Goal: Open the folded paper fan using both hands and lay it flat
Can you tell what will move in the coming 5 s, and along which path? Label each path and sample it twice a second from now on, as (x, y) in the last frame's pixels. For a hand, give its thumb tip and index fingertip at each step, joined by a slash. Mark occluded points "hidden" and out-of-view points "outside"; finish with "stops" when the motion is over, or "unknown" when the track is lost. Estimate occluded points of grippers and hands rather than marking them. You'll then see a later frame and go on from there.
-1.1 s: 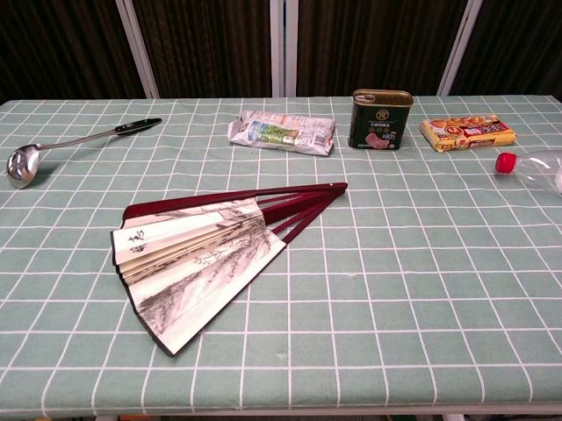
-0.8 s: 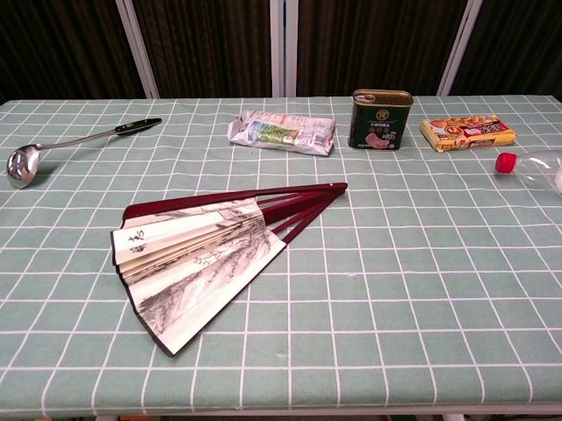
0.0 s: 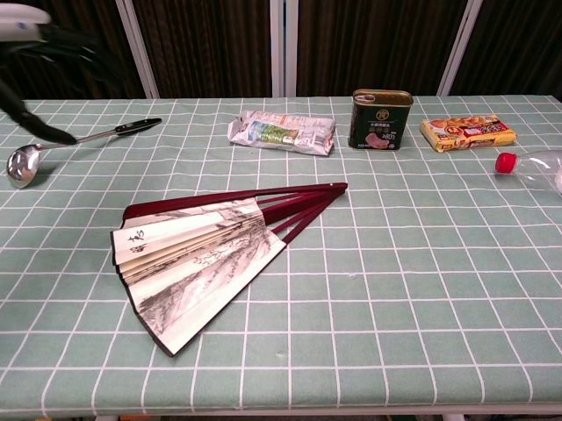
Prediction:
paper folding fan with red ribs: (205, 249) (205, 249) (205, 249) (206, 252) (206, 258) (178, 214) (152, 125) (184, 95) (211, 92) (224, 82) (247, 77)
left robot hand: (76, 141)/(123, 81) (186, 179)/(217, 145) (214, 200)/(239, 176) (224, 209)/(246, 188) (230, 213)/(243, 195) (213, 159)/(215, 138) (178, 54)/(178, 38) (178, 3)/(179, 0) outside outside (161, 46)/(145, 17)
right robot hand: outside outside outside outside outside outside outside (394, 205)/(357, 155) (324, 168)/(318, 137) (336, 114)/(340, 91) (387, 58)/(387, 33)

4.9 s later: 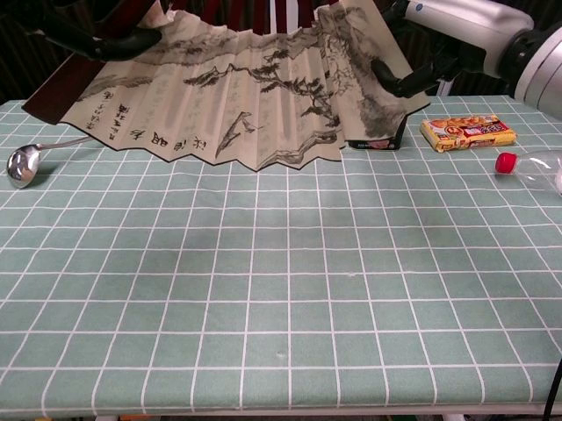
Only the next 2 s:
paper folding fan with red ribs: (241, 75) (268, 86) (285, 86) (300, 125) (295, 192)
left robot hand: (161, 35)/(140, 9) (160, 88)/(165, 49) (166, 101)/(180, 74) (173, 158)/(191, 132) (170, 231)/(238, 159)
right robot hand: (374, 63)/(373, 37) (441, 39)/(443, 18) (466, 40)/(457, 16) (478, 85)/(464, 58) (489, 164)/(452, 112)

